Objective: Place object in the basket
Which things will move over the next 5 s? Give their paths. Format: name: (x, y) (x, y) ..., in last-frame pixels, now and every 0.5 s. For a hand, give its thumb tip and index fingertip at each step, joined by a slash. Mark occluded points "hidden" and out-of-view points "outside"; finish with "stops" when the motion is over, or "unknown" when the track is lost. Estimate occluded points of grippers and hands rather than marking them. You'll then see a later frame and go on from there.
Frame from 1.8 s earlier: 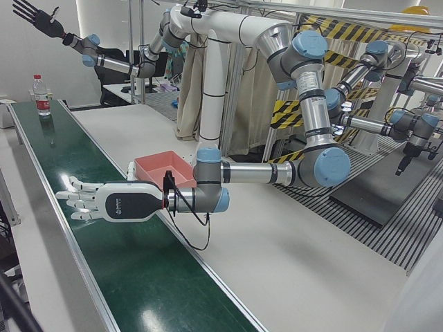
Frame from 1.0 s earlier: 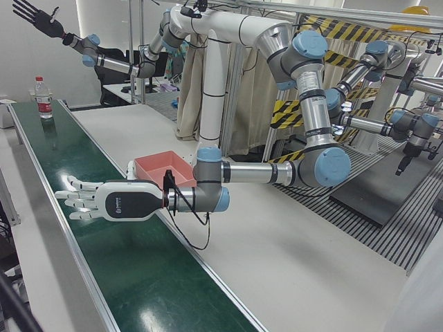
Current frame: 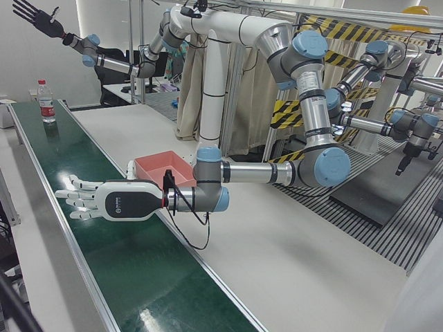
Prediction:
clear plastic bottle with red cap and label: (46, 102) (47, 104) (48, 106) (50, 108) (52, 110) (53, 112) (55, 115) (57, 117) (59, 119) (61, 121) (63, 124)

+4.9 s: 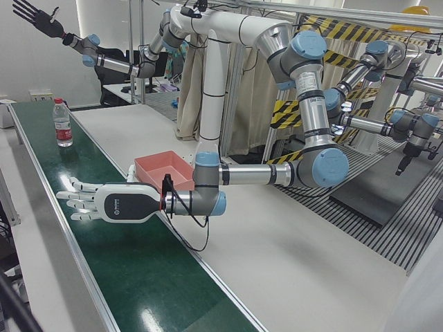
clear plastic bottle with red cap and label: (62, 123) (64, 126) (66, 129) (68, 131) (70, 133) (72, 137) (74, 140) (77, 143) (79, 147) (82, 151) (84, 154)
right robot hand (white): (132, 166)/(72, 179) (132, 169)/(71, 184) (132, 170)/(70, 186) (131, 169)/(70, 183) (129, 167)/(70, 181) (125, 164)/(65, 177) (121, 161)/(61, 173) (115, 157)/(57, 170) (111, 155)/(54, 167) (112, 155)/(57, 166) (114, 152)/(58, 162)

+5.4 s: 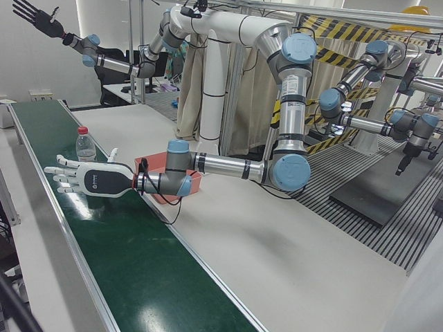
clear plastic bottle with red cap and label: (87, 157) (89, 161) (92, 165) (97, 158) (103, 151) (108, 144) (136, 130) (143, 130) (149, 130) (154, 134) (156, 153)
right robot hand (white): (116, 149)/(59, 157) (116, 149)/(62, 157) (116, 149)/(64, 157) (120, 143)/(71, 150) (124, 137)/(77, 143) (128, 131)/(84, 136) (154, 118)/(116, 122) (158, 117)/(122, 121) (163, 117)/(129, 121) (167, 115)/(134, 120) (170, 112)/(135, 120)

